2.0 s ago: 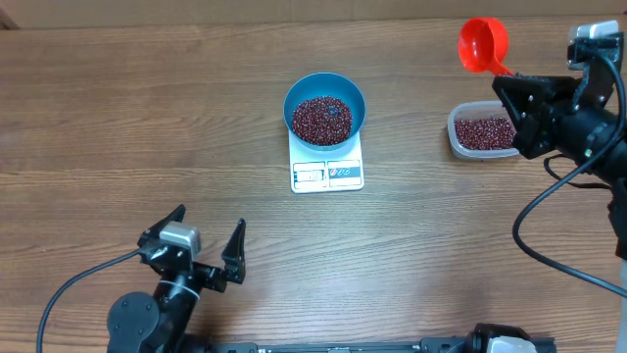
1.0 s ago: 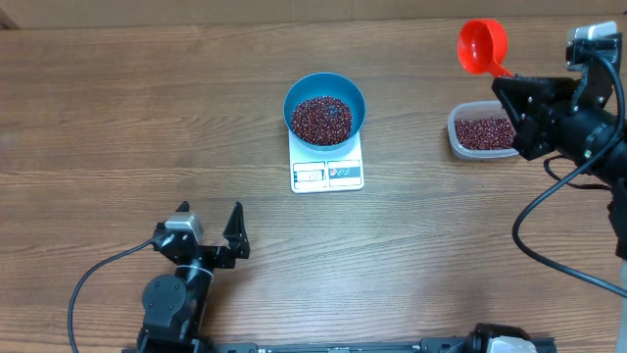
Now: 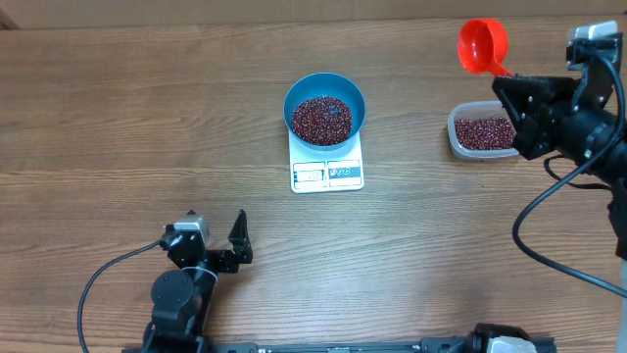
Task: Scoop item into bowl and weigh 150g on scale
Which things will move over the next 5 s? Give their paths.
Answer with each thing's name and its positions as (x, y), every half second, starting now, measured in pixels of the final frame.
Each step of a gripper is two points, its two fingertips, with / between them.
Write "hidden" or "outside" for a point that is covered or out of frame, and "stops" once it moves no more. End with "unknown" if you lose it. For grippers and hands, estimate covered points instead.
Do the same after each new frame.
red scoop with blue handle tip: (499, 66) (493, 70) (473, 107) (451, 165) (443, 196) (434, 209) (431, 211) (435, 207) stops
robot's left gripper: (195, 212)/(243, 213) (185, 209)/(234, 208) (172, 208)/(221, 204) stops
robot's right gripper: (498, 84)/(498, 84) (493, 86)/(493, 86) (467, 122)/(467, 122) (465, 172)/(465, 172) (440, 205)/(440, 205) (433, 213)/(433, 213) (428, 215)/(436, 229) (439, 195)/(458, 221) (489, 160)/(520, 192) (493, 99)/(526, 102) (492, 100)/(526, 79)

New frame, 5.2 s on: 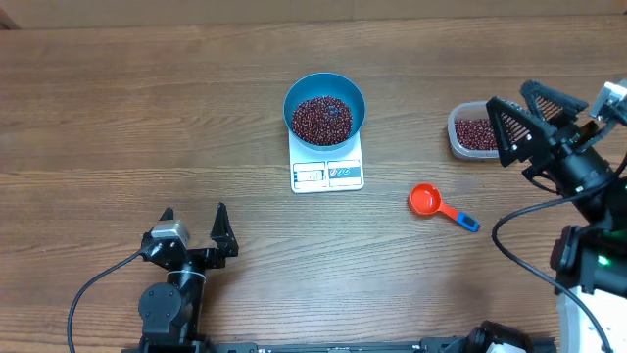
robot's right gripper: (493, 101)/(526, 84) (477, 117)/(527, 111) (476, 128)/(530, 124) (486, 147)/(541, 157) (483, 162)/(537, 176) (466, 182)/(514, 192) (467, 191)/(515, 195) (463, 194)/(509, 199) (481, 193)/(527, 204) (487, 190)/(533, 202) (487, 190)/(536, 202)

